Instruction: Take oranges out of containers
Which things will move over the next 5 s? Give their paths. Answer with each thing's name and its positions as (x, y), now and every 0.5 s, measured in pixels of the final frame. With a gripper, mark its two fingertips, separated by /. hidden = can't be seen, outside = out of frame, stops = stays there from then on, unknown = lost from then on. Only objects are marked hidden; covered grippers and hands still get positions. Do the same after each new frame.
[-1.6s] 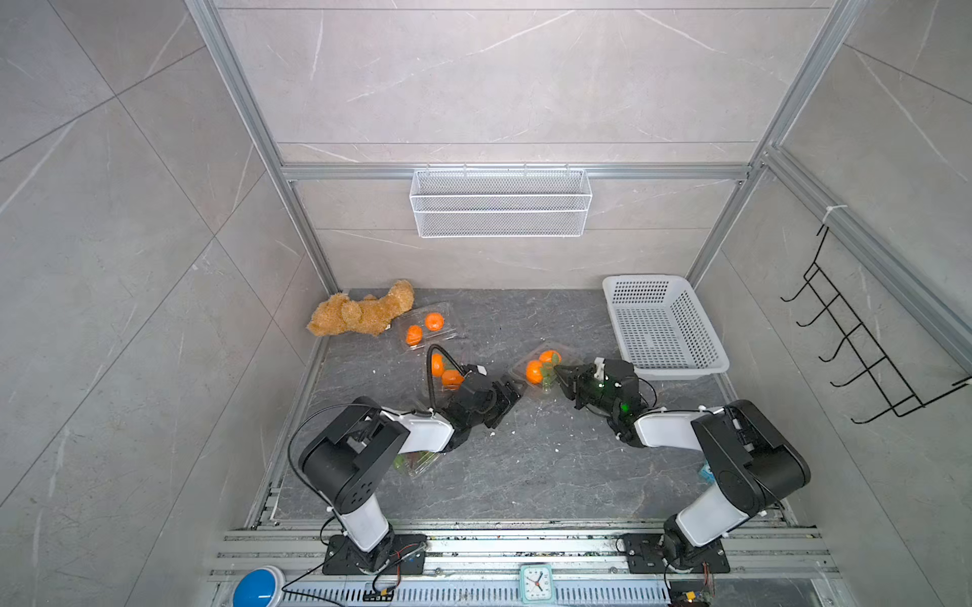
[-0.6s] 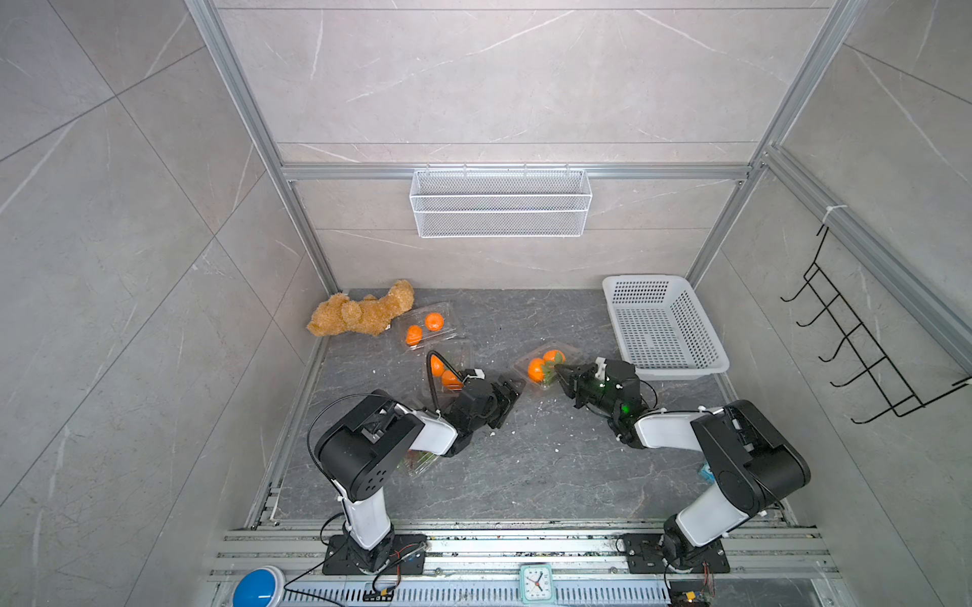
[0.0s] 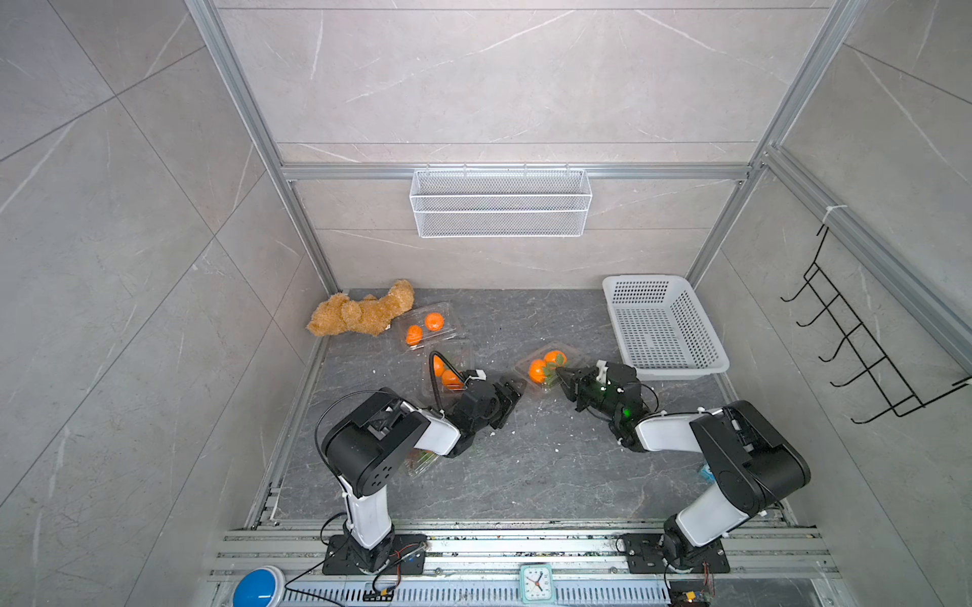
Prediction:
robot's left gripper: (512, 404)/(526, 382) (513, 404)/(527, 382) (516, 404)/(529, 383) (515, 404)/(529, 382) (518, 400)/(530, 379) (520, 396)/(532, 375) (530, 402)/(543, 381) (525, 405)/(538, 384) (509, 399)/(526, 377) (494, 392)/(514, 369) (503, 371)/(525, 349)
robot's right gripper: (557, 369)/(557, 375) (557, 369)/(557, 375) (556, 370)/(556, 376) (555, 374)/(555, 379) (556, 375)/(555, 380) (552, 373)/(552, 380) (539, 368)/(539, 376) (536, 369)/(537, 379) (536, 363)/(539, 377) (537, 351)/(552, 371) (548, 355)/(571, 360)

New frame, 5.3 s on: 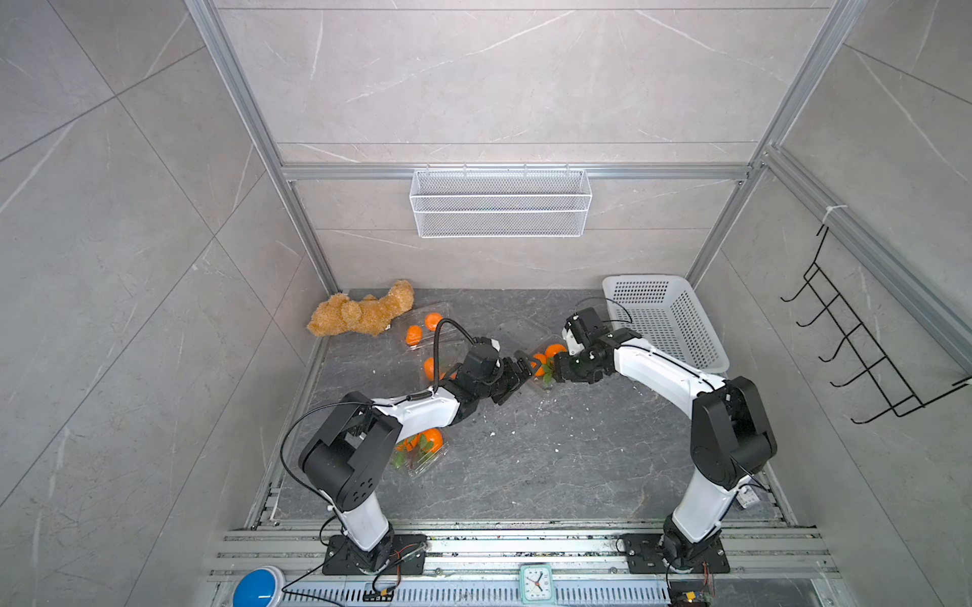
pair of oranges with green leaves: (547, 361) (547, 361) (548, 358) (548, 351) (577, 311) (627, 282) (632, 292) (627, 302) hidden (632, 311) (630, 311)
robot's left gripper: (518, 383)/(539, 362) (519, 383)/(540, 362) (516, 384)/(537, 364) (512, 387)/(535, 367) (521, 342)/(549, 328) (547, 326)/(582, 319) (552, 333)/(586, 328) (543, 334)/(576, 327) (529, 342)/(562, 333) (501, 369)/(529, 351) (508, 380)/(534, 359)
robot's right gripper: (554, 375)/(575, 375) (552, 376)/(569, 373) (557, 375)/(561, 374) (557, 368)/(560, 367) (575, 328)/(578, 328) (634, 301)/(637, 302) (631, 308)/(634, 309) (622, 319)/(634, 322) (584, 305)/(618, 313) (553, 334)/(570, 332) (561, 362)/(573, 360)

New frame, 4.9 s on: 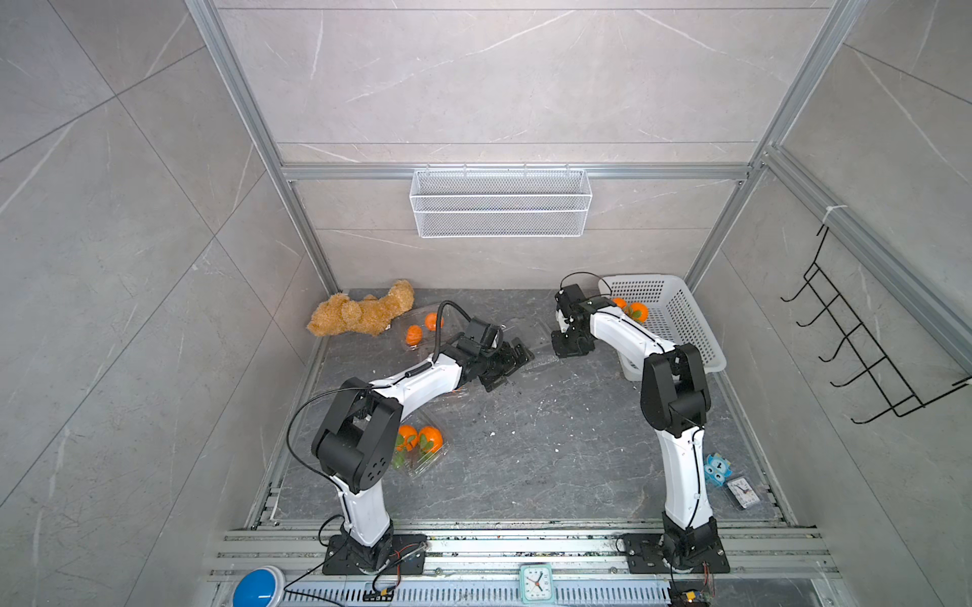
clear plastic clamshell: (538, 346) (536, 348) (541, 372) (541, 376) (539, 378) (536, 378) (532, 375) (527, 353) (522, 318) (523, 311) (529, 309)
robot's left gripper: (507, 377)/(533, 357) (510, 380)/(536, 359) (507, 358)/(533, 337) (526, 340)/(548, 318) (530, 346)/(549, 323) (535, 338)/(553, 315) (534, 343)/(552, 320) (514, 316)/(534, 290) (483, 341)/(504, 315) (473, 342)/(495, 316) (443, 352)/(471, 329)
robot's right gripper: (559, 354)/(571, 352) (567, 369)/(575, 368) (574, 379)/(577, 379) (571, 382)/(573, 382) (569, 386)/(571, 385) (566, 386)/(568, 385) (565, 384)/(567, 383) (557, 356)/(559, 356) (551, 323)/(553, 323) (550, 325)/(556, 325) (547, 325)/(575, 327)

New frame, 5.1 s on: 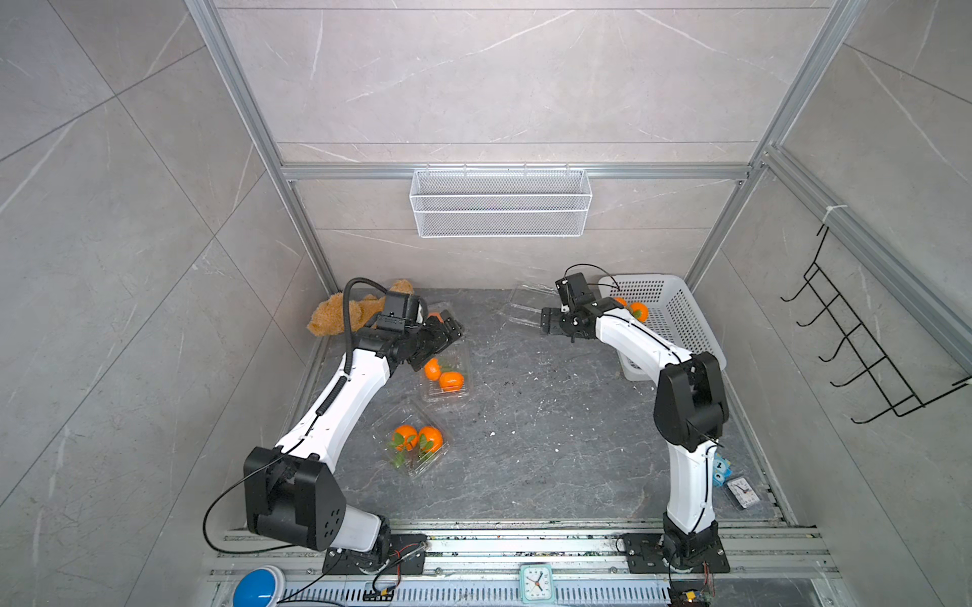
clear plastic clamshell: (445, 376) (445, 376) (449, 376) (486, 372) (506, 373) (522, 373) (521, 373) (527, 379) stops
orange: (431, 369) (431, 369) (436, 368) (474, 364) (493, 368) (509, 372) (507, 370) (513, 382) stops
orange: (451, 381) (451, 381) (455, 380) (488, 379) (511, 379) (531, 379) stops
robot's left gripper: (434, 352)/(463, 329) (403, 389)/(429, 362) (418, 375)/(441, 350) (459, 363)/(484, 341) (504, 391)/(529, 369) (481, 329)/(512, 315) (502, 343)/(534, 341) (496, 370)/(529, 364) (482, 368)/(517, 360) (490, 367)/(520, 356) (500, 363)/(527, 348)
robot's right gripper: (544, 324)/(576, 327) (483, 371)/(517, 367) (457, 379)/(488, 379) (482, 379)/(510, 382) (531, 359)/(558, 365) (547, 383)/(578, 395) (533, 386)/(562, 399) (538, 356)/(566, 368) (550, 375)/(579, 387) (549, 369)/(564, 383) (553, 368)/(561, 380)

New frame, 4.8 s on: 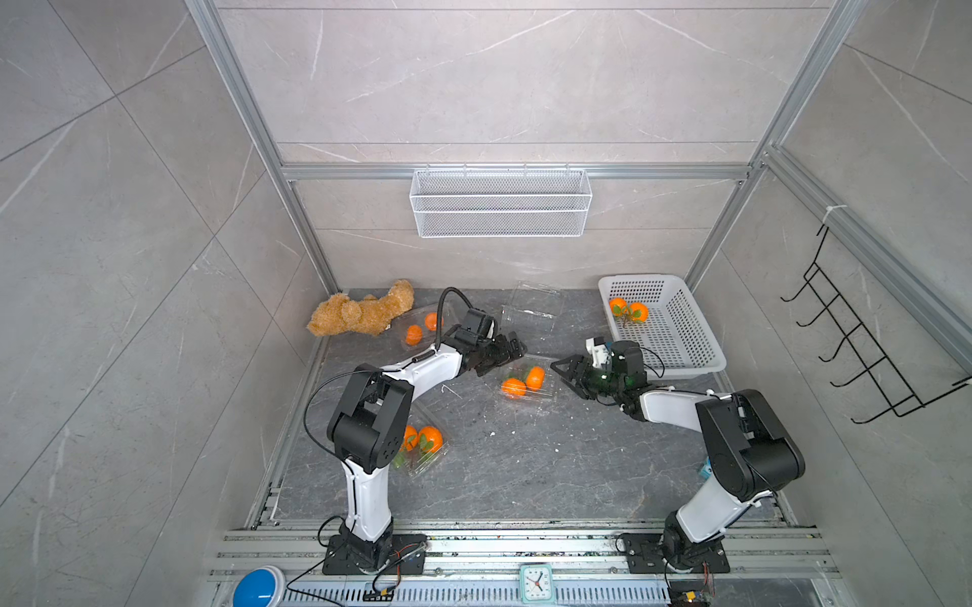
orange: (512, 387) (512, 387) (511, 388) (510, 388) (509, 387) (509, 387) (509, 388) (509, 389) (508, 384) (506, 373) (505, 363)
robot's left gripper: (499, 363)/(527, 349) (500, 364)/(527, 349) (500, 367)/(526, 353) (500, 373)/(526, 357) (501, 373)/(527, 357) (502, 373)/(527, 357) (502, 373)/(527, 357) (504, 371)/(528, 354) (490, 375)/(514, 356) (490, 386)/(507, 362) (503, 394)/(515, 369)
robot's right gripper: (551, 365)/(561, 378) (555, 368)/(561, 379) (558, 369)/(561, 378) (559, 372)/(561, 378) (559, 373)/(560, 378) (557, 376)/(558, 380) (553, 377)/(554, 382) (546, 380)/(548, 386) (544, 378)/(545, 384) (544, 363)/(544, 369) (543, 361)/(542, 368)

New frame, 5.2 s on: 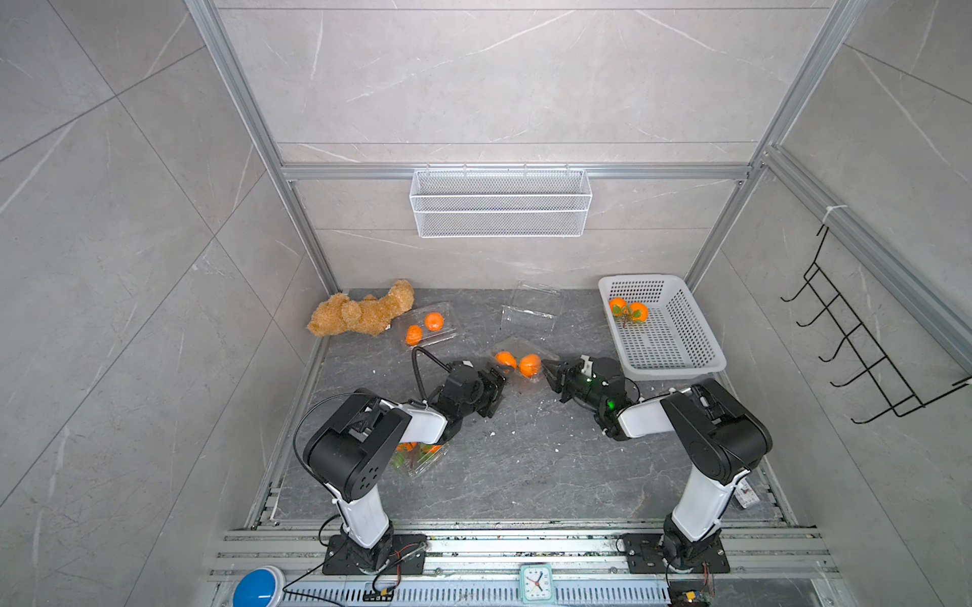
robot's right gripper: (543, 361)/(542, 367) (544, 357)/(543, 364) (545, 357)/(544, 363) (543, 357)/(542, 363) (543, 359)/(542, 364) (542, 359)/(540, 364) (538, 359)/(536, 366) (531, 361)/(529, 370) (526, 356)/(523, 368) (521, 352)/(518, 364) (514, 347)/(510, 359)

